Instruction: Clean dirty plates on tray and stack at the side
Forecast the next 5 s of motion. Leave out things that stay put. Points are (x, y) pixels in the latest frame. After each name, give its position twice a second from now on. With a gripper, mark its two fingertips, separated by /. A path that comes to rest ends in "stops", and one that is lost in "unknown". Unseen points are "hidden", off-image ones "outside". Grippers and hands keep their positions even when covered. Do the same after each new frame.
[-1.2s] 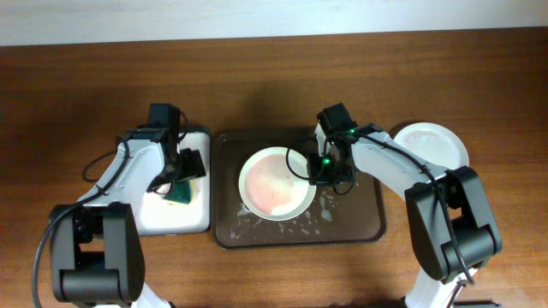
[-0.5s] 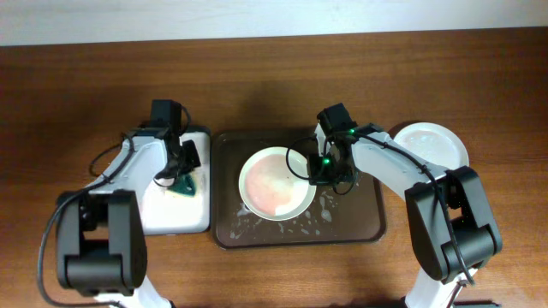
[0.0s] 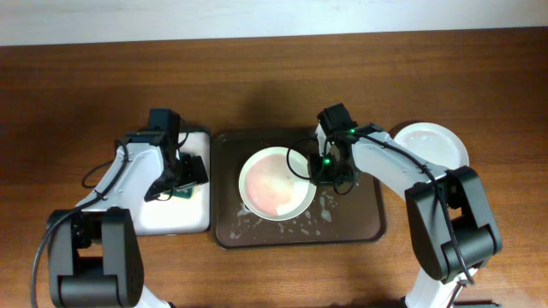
white plate with pink smears: (277, 183) (277, 183) (277, 183) (290, 169) (300, 161) (299, 156) (298, 143) (313, 136) (422, 129) (432, 147) (430, 157)
robot's left gripper: (161, 191)/(199, 179) (184, 193)/(184, 193) (159, 187)/(198, 173) (159, 187)/(198, 173) (159, 185)/(198, 171) (159, 184)/(198, 170) (159, 184)/(198, 170) (159, 184)/(198, 170) (159, 184)/(198, 170) (159, 184)/(198, 170) (161, 166)/(201, 161)
robot's right gripper: (311, 181)/(317, 181) (311, 181)/(317, 181) (311, 181)/(318, 181) (314, 185)/(314, 185) (354, 146)/(354, 146) (317, 142)/(317, 142) (319, 136)/(319, 136) (349, 131)/(349, 131) (456, 152)/(456, 152) (460, 153)/(474, 167) (369, 143)/(405, 150)

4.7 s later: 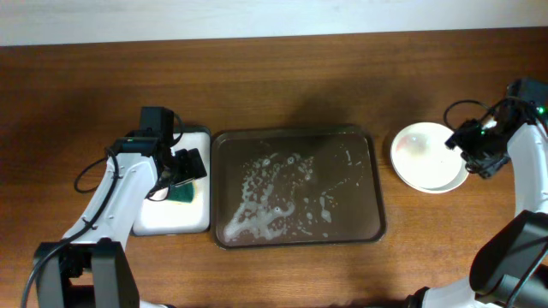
robot's left gripper: (159, 184)/(198, 170) (165, 174)/(205, 170) (164, 185)/(206, 185) (158, 196)/(204, 199) (158, 196)/(204, 199) (158, 196)/(204, 200) (158, 196)/(204, 200) (158, 196)/(204, 200) (153, 200)/(199, 204) (145, 188)/(193, 193) (151, 193)/(197, 200)
robot's right gripper: (446, 146)/(467, 165) (350, 163)/(388, 164) (355, 184)/(398, 176) (369, 193)/(415, 183) (384, 190)/(433, 184) (386, 181)/(434, 174) (373, 190)/(416, 183) stops

